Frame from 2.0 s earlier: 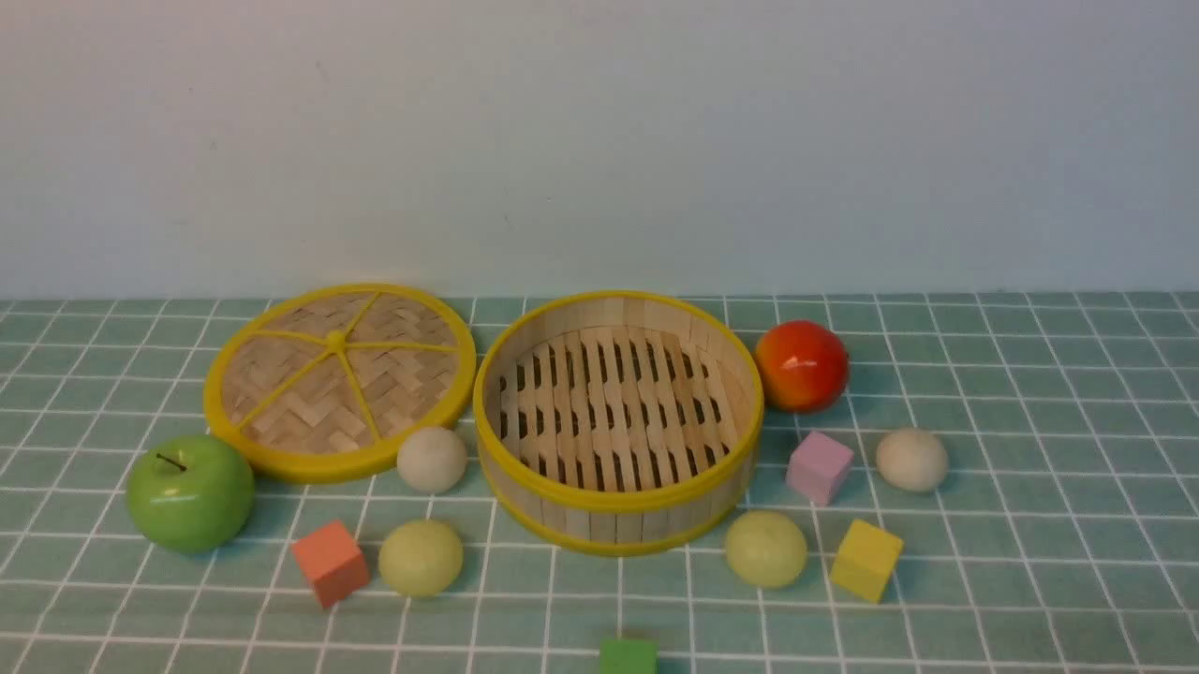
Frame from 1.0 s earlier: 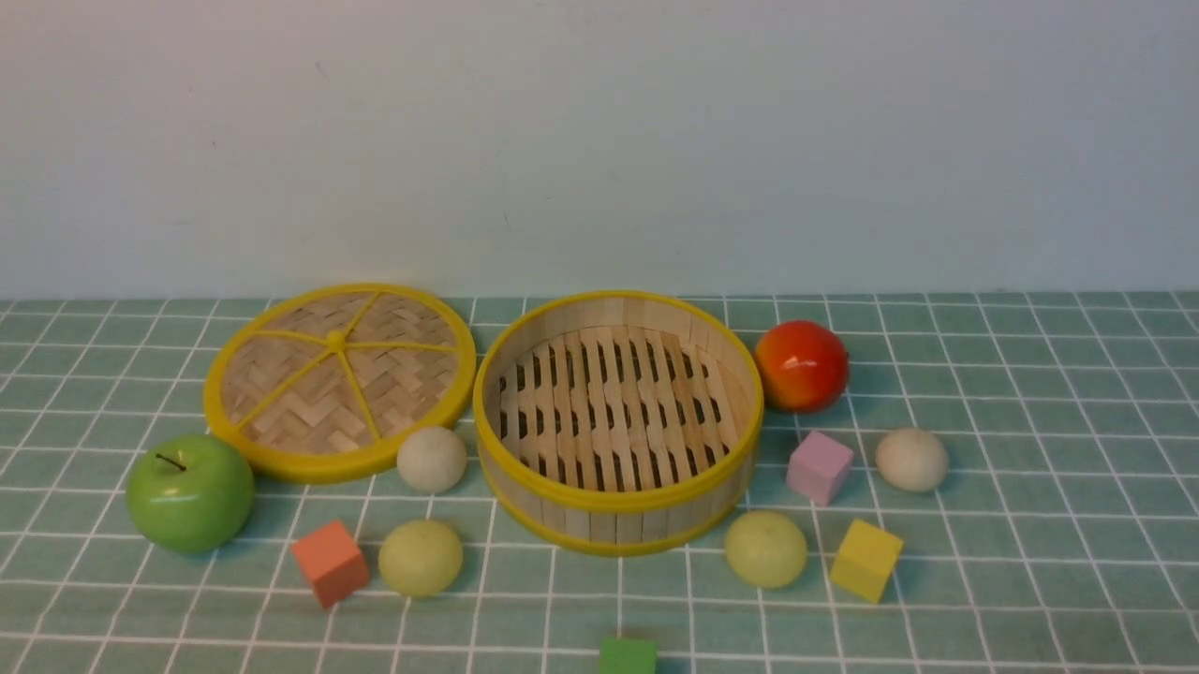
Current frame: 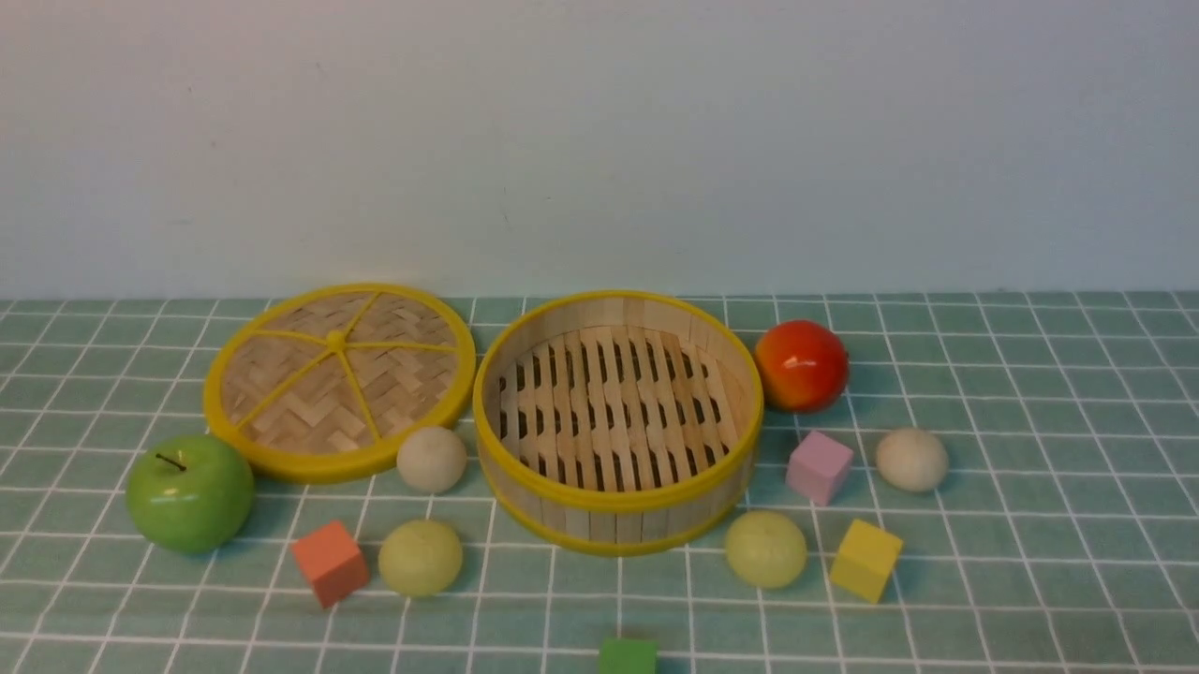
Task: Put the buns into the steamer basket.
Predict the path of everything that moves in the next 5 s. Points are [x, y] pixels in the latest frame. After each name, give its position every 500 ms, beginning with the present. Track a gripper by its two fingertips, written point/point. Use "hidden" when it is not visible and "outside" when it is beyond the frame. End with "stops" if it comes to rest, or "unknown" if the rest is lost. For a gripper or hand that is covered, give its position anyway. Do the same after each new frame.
white bun: [431, 459] [431, 459] [431, 459] [429, 454] [424, 443] [419, 432] [442, 344] [538, 363] [549, 374] stops
robot's left gripper: outside outside/[40, 412] [302, 446]/[342, 443] [428, 421]/[462, 428] [421, 441]/[455, 446] [439, 447]/[444, 447] [437, 328]/[437, 328] [537, 346]/[538, 346] [519, 340]/[559, 337] [353, 348]/[426, 347] [356, 550]/[406, 553]

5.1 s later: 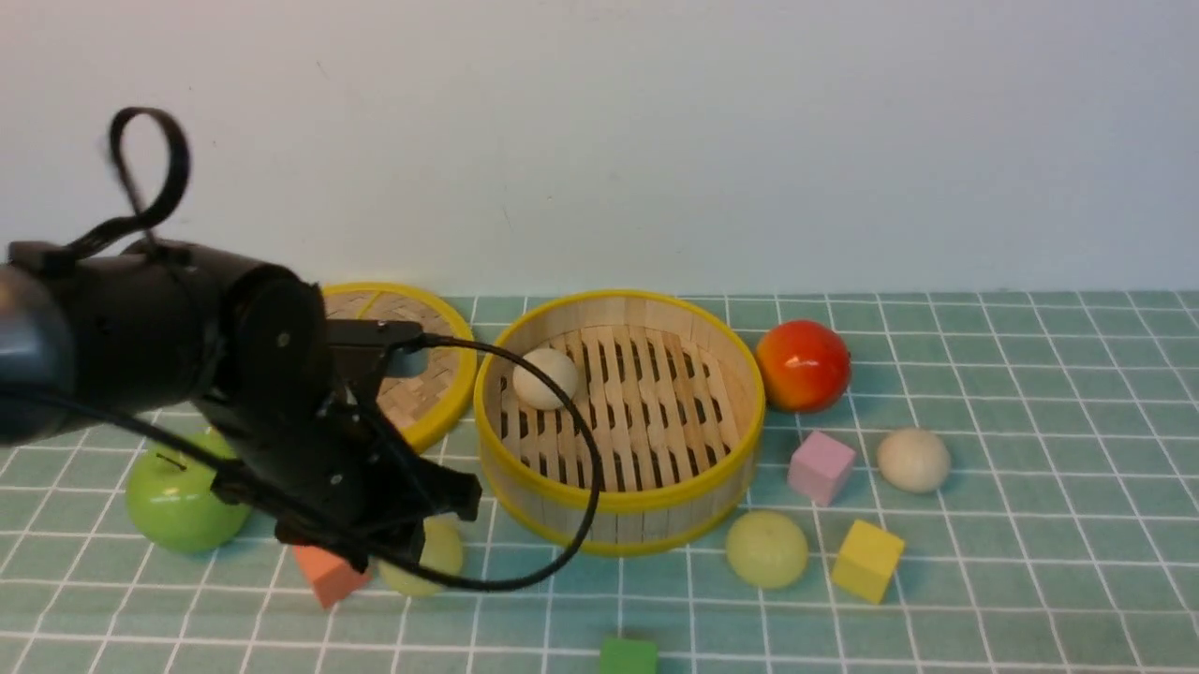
yellow-green bun: [422, 556] [422, 556] [422, 556] [421, 560] [418, 564] [487, 426] [556, 362] [594, 406] [624, 442] stops
robot's left gripper: [368, 548]/[416, 552] [399, 543]/[445, 546] [413, 496]/[458, 498] [412, 533]/[457, 535] [424, 551]/[437, 552] [457, 412]/[457, 412] [615, 400]/[615, 400] [575, 415]/[615, 416] [280, 132]/[356, 137] outside outside

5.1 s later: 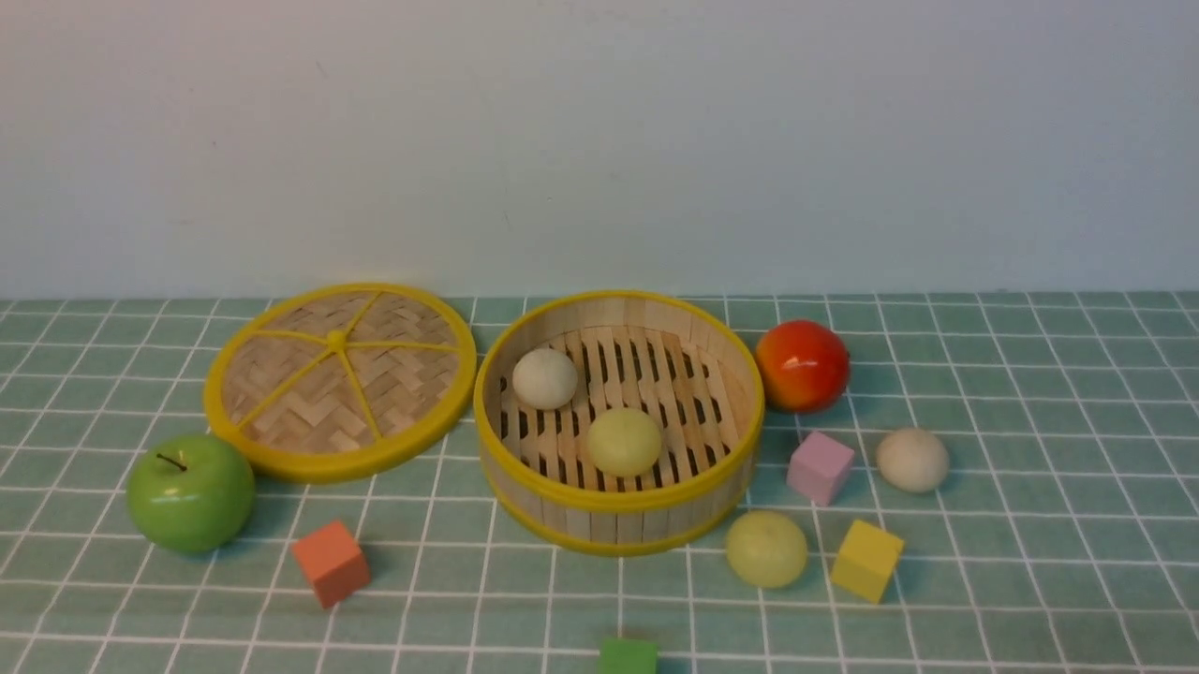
robot's right gripper: outside outside outside outside outside outside outside outside outside [974, 437]/[1011, 440] [899, 433]/[931, 435]

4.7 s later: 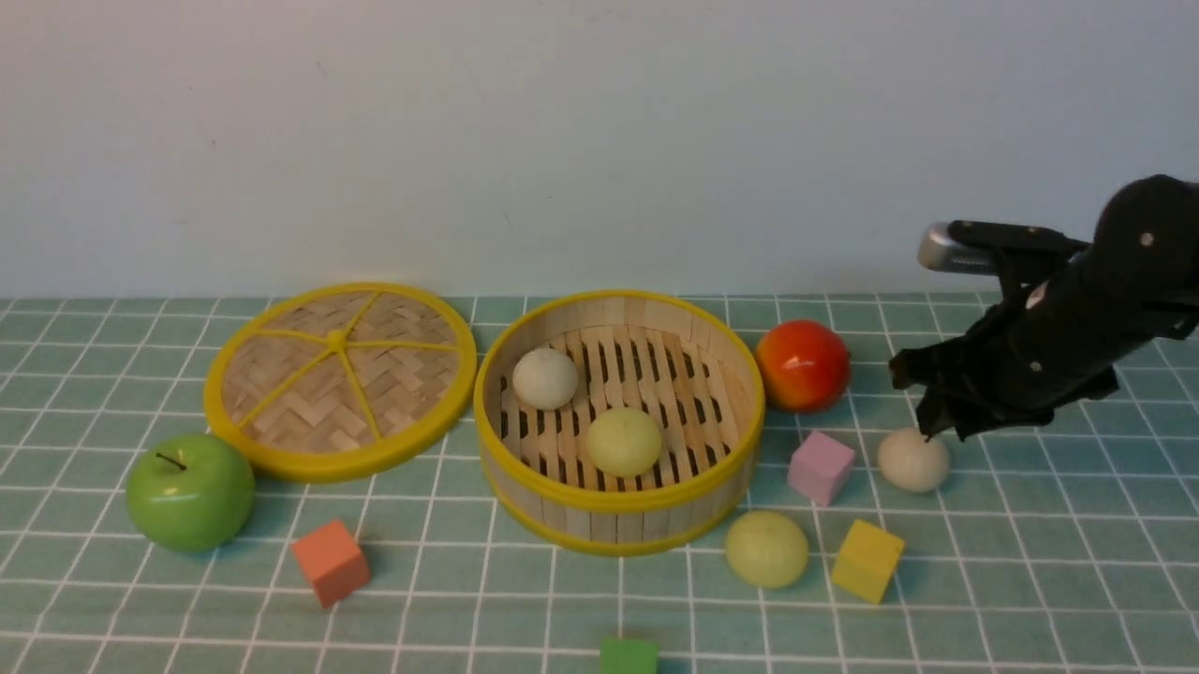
white bun: [912, 459] [912, 459] [912, 459] [912, 461] [918, 462] [755, 294] [622, 349] [610, 351] stops
robot's right gripper: [918, 423]/[952, 425] [897, 433]/[929, 435] [903, 417]/[936, 419] [895, 441]/[928, 444] [921, 453]/[924, 454] [727, 241]/[730, 241] [627, 342]/[633, 340] [683, 291]/[740, 280] [733, 529]/[774, 517] [756, 512]/[796, 500] [740, 525]/[779, 515]

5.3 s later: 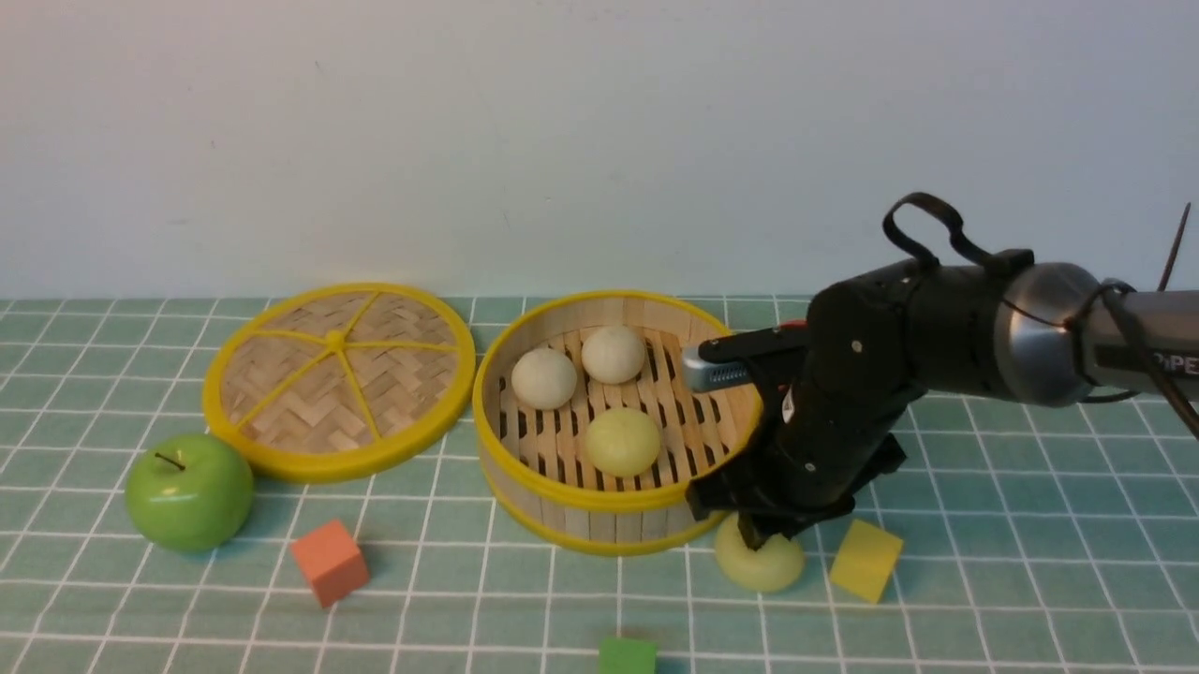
yellow-green bun: [759, 552] [792, 545] [710, 397] [701, 419] stops
robot's right gripper: [742, 541]/[773, 532] [779, 526]/[782, 525] [710, 377]/[713, 377] [687, 406]/[702, 405] [695, 332]/[761, 328] [930, 342]/[938, 340] [1137, 308]/[1137, 308] outside outside outside outside

